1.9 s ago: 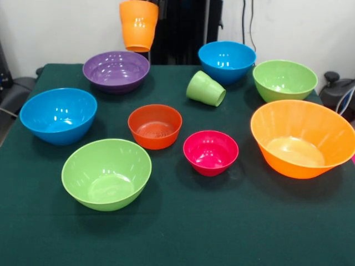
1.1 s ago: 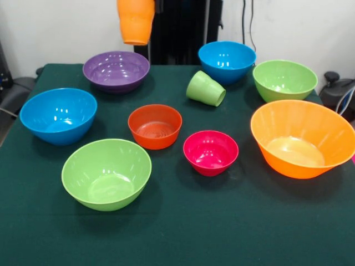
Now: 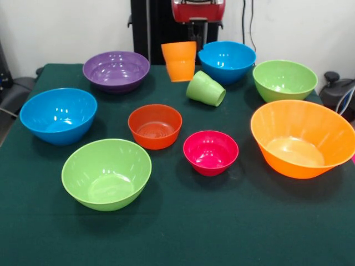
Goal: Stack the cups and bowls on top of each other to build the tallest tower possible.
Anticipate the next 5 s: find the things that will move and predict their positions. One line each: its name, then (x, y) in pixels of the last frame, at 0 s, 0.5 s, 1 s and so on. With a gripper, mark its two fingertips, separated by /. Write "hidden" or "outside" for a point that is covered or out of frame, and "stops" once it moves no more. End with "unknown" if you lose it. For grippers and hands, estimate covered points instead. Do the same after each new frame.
orange cup: (179, 61) (179, 72) (169, 84) (163, 90) (161, 93) (154, 102) (147, 113) (149, 120) (164, 110) (157, 106) (144, 121)
small red-orange bowl: (155, 126) (155, 126) (155, 126) (155, 126) (157, 122) (158, 118) (155, 125) (146, 132) stops
gripper: (199, 50)/(199, 50) (201, 60)/(201, 60) (191, 74)/(191, 74) (184, 80)/(184, 80) (182, 83)/(182, 83) (175, 92)/(175, 92) (167, 105)/(167, 105) (170, 114)/(170, 114) (186, 104)/(186, 104) (181, 97)/(181, 97) (162, 123)/(162, 123)

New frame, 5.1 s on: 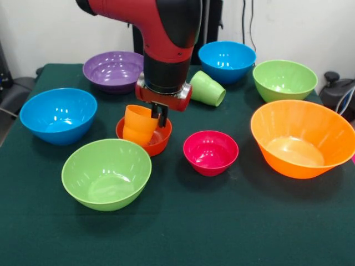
orange cup: (140, 126) (139, 126) (141, 125) (140, 108) (137, 104) (139, 105) (140, 106) (140, 106) (144, 107) (150, 107) (150, 110)
small red-orange bowl: (144, 134) (144, 135) (144, 135) (144, 135) (144, 135) (143, 135) (141, 132) (141, 132) (141, 130) (142, 122) (139, 122)
gripper: (161, 127)/(161, 127) (160, 127)/(160, 127) (162, 121)/(162, 121) (161, 103)/(161, 103) (158, 99)/(158, 99) (159, 101)/(159, 101) (160, 101)/(160, 101) (160, 101)/(160, 101) (163, 103)/(163, 103) (171, 109)/(171, 109) (169, 112)/(169, 112)

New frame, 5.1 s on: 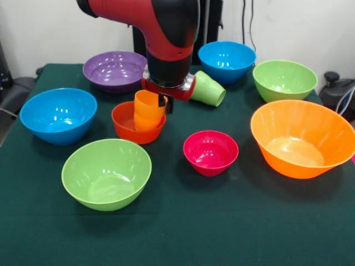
orange cup: (150, 111) (145, 118) (141, 120) (132, 119) (129, 120) stops
gripper: (169, 112)/(169, 112) (165, 118)/(165, 118) (162, 121)/(162, 121) (152, 121)/(152, 121) (153, 122)/(136, 116) (154, 121)/(137, 115) (157, 102)/(137, 95) (157, 58)/(135, 51) (165, 73)/(141, 67) (187, 97)/(164, 93) (203, 100)/(181, 97)

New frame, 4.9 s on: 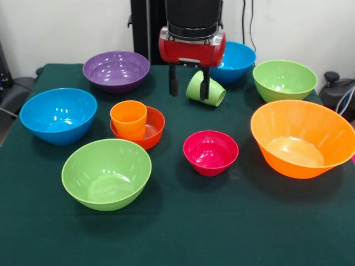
gripper: (202, 100)/(180, 97) (201, 102)/(180, 99) (198, 116)/(177, 113) (202, 125)/(182, 121) (206, 126)/(186, 123) (212, 125)/(191, 121) (221, 124)/(200, 119) (212, 134)/(193, 128) (200, 146)/(182, 139) (197, 156)/(179, 148) (191, 158)/(182, 155)

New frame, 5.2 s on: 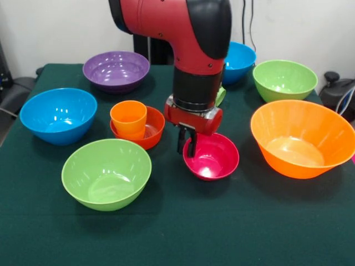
small pink bowl: (211, 156) (212, 131) (211, 91) (195, 75) (178, 73) (175, 73) (162, 72) (143, 71) (131, 73) (128, 83) (130, 91)
gripper: (189, 157)/(186, 156) (189, 131)/(189, 131) (190, 84)/(190, 84) (170, 68)/(170, 68) (153, 67)/(153, 67) (151, 67)/(151, 67) (142, 66)/(142, 66) (121, 64)/(121, 64) (108, 66)/(108, 66) (106, 76)/(106, 76) (108, 86)/(108, 86)

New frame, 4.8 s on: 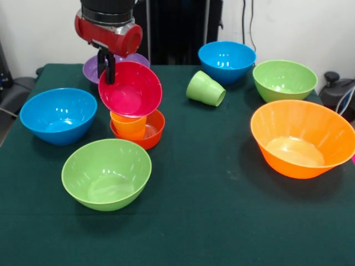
small pink bowl: (130, 89) (130, 95) (133, 96) (133, 96) (131, 95) (131, 97) (129, 99) (129, 98) (135, 97) stops
gripper: (108, 81)/(108, 81) (108, 88)/(108, 88) (111, 90)/(111, 90) (111, 90)/(111, 90) (110, 90)/(110, 90) (111, 90)/(111, 90) (109, 93)/(109, 93) (109, 93)/(109, 93) (113, 92)/(113, 92) (119, 91)/(119, 91) (118, 93)/(118, 93)

